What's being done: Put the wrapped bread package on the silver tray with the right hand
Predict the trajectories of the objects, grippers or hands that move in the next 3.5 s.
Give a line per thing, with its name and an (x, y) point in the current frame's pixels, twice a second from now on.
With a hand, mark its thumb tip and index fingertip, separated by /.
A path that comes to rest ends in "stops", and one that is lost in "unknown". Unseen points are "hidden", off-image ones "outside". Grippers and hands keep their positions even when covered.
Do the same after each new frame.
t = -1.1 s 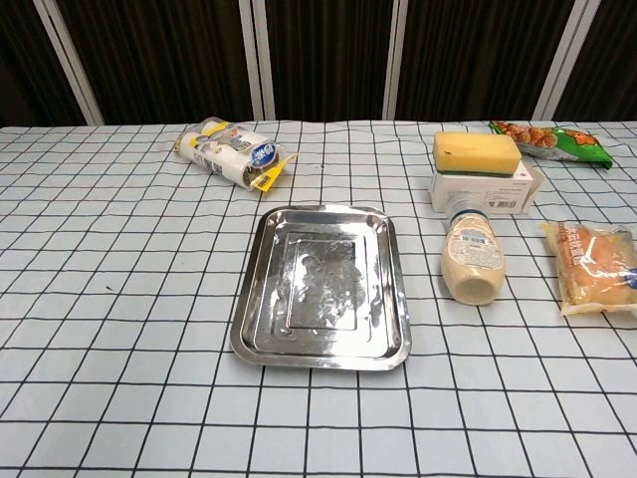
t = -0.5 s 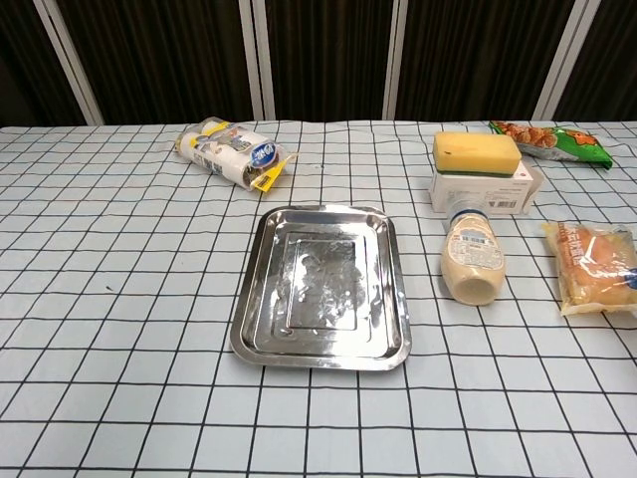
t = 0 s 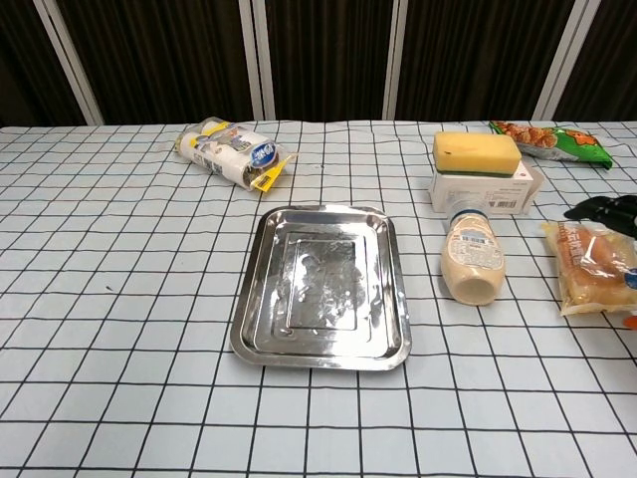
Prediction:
wrapped bread package: (597, 269) (597, 269) (599, 268) (594, 258) (491, 221) (389, 235) (358, 260) (358, 270)
right robot hand: (624, 322)/(564, 215) (605, 315)/(552, 219) (584, 300)/(551, 261) (579, 282)/(556, 261) (475, 243)/(450, 220) (372, 245)/(352, 225) (357, 273)/(310, 199) (438, 273)/(371, 153)

